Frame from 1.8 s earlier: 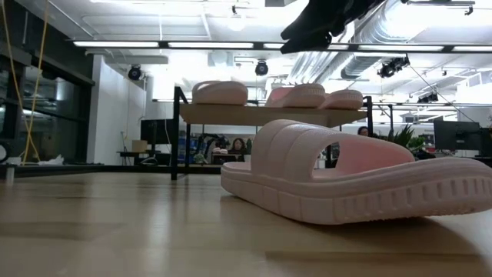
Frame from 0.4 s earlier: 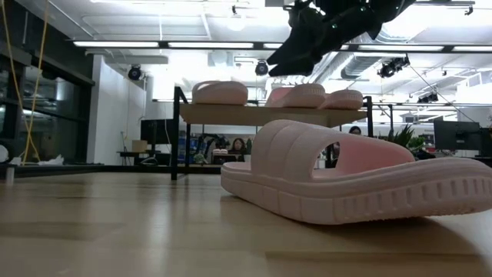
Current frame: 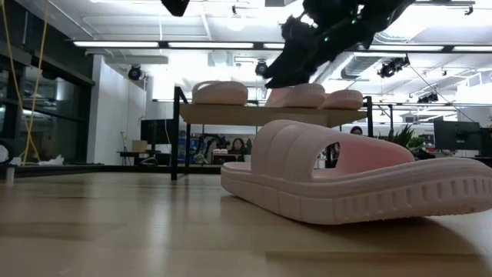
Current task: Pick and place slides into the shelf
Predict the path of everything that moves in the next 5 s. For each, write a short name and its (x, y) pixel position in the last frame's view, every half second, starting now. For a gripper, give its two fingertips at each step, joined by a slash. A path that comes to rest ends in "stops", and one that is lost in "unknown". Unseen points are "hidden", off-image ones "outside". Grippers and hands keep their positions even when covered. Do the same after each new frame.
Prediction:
pink slide sandal: (220, 93) (220, 93) (208, 93) (198, 93) stops
pink slide sandal: (335, 100) (335, 100) (331, 100) (327, 100) stops
robot's right gripper: (262, 76)/(265, 86) (249, 86)/(251, 97) (228, 76)/(231, 88) (216, 86)/(220, 96) (232, 92)/(236, 100) (239, 83)/(243, 91) (251, 97)/(256, 102) (260, 94)/(265, 97) (251, 57)/(253, 68) (260, 34)/(255, 53) (287, 21)/(279, 40)

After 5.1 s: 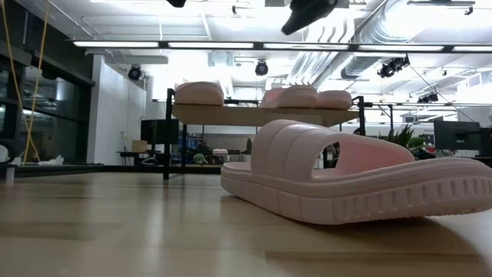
pink slide sandal: (354, 174) (354, 174) (354, 174) (354, 174) (354, 174) (352, 174) (346, 173) (343, 168) (337, 137) (326, 76) (319, 71)
robot's right gripper: (294, 13)/(286, 33) (340, 49)/(324, 62) (387, 93)/(359, 88) (414, 127)/(374, 116) (403, 152)/(371, 133) (381, 174)/(357, 145) (358, 173)/(343, 142) (346, 161)/(342, 149) (342, 128)/(342, 127) (338, 61)/(338, 61) (330, 59)/(330, 59)

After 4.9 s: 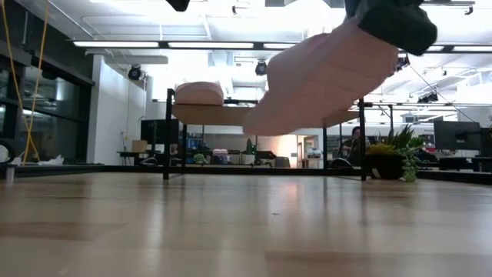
pink slide sandal: (322, 77) (307, 48) (293, 51) (272, 66) (260, 68) (253, 72) (252, 75) (246, 76) stops
pink slide sandal: hidden (289, 97) (289, 97) (271, 98) (262, 99) (262, 99) (262, 99) (258, 99) stops
robot's right gripper: (333, 62)/(333, 62) (321, 23)/(321, 23) (306, 36)/(306, 36) (280, 49)/(280, 49) (271, 51)/(271, 51) (261, 56)/(261, 56) (260, 61)/(260, 61) (254, 70)/(254, 70) (252, 79)/(254, 73) (256, 68)/(260, 59) (276, 53)/(280, 46)

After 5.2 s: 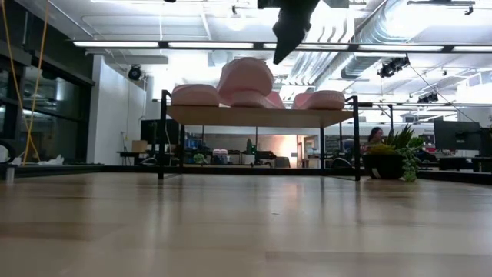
pink slide sandal: (245, 79) (245, 79) (245, 79) (245, 79) (245, 79) (246, 80) (246, 81) (260, 82) (271, 79) (281, 79) (290, 78)
pink slide sandal: (195, 95) (195, 95) (195, 95) (195, 95) (195, 95) (196, 95) (196, 95) (205, 95) (208, 95) (214, 95) (219, 95)
pink slide sandal: (257, 99) (257, 99) (257, 99) (257, 99) (257, 99) (257, 99) (258, 99) (268, 99) (280, 97) (290, 96) (300, 95)
pink slide sandal: (318, 100) (318, 100) (318, 100) (318, 100) (318, 100) (319, 100) (319, 100) (329, 100) (332, 99) (337, 98) (343, 97)
wooden shelf with black frame: (259, 132) (259, 132) (259, 132) (259, 132) (259, 132) (259, 132) (260, 132) (271, 132) (275, 132) (282, 132) (288, 132)
robot's right gripper: (275, 63)/(278, 57) (274, 73)/(277, 69) (272, 79)/(276, 76) (270, 84)/(274, 80) (272, 92)/(275, 87) (271, 102)/(275, 97) (275, 100)/(275, 99) (285, 98)/(285, 98) (293, 95)/(293, 95) (301, 98)/(301, 98) (307, 95)/(307, 95)

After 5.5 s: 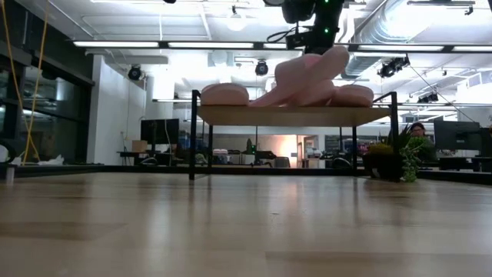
robot's right gripper: (310, 90)/(310, 90) (315, 91)/(313, 87) (316, 91)/(315, 86) (321, 71)/(321, 68) (321, 46)/(319, 46) (327, 39)/(322, 36) (318, 46)/(314, 42) (326, 61)/(321, 53) (312, 66)/(310, 57) (307, 63)/(307, 62) (306, 58)/(306, 57)

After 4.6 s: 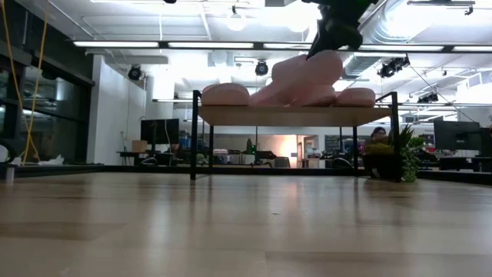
pink slide sandal: (297, 79) (294, 78) (289, 80) (279, 82) (277, 84) (279, 87) (279, 88) (279, 87) (278, 88) (278, 90) (279, 93)
robot's right gripper: (307, 62)/(307, 62) (305, 57)/(305, 57) (294, 69)/(294, 69) (273, 65)/(273, 65) (278, 79)/(278, 79) (276, 90)/(276, 90) (276, 94)/(277, 91) (265, 77)/(268, 72) (257, 76)/(260, 74) (265, 97)/(268, 95) (254, 86)/(257, 84)

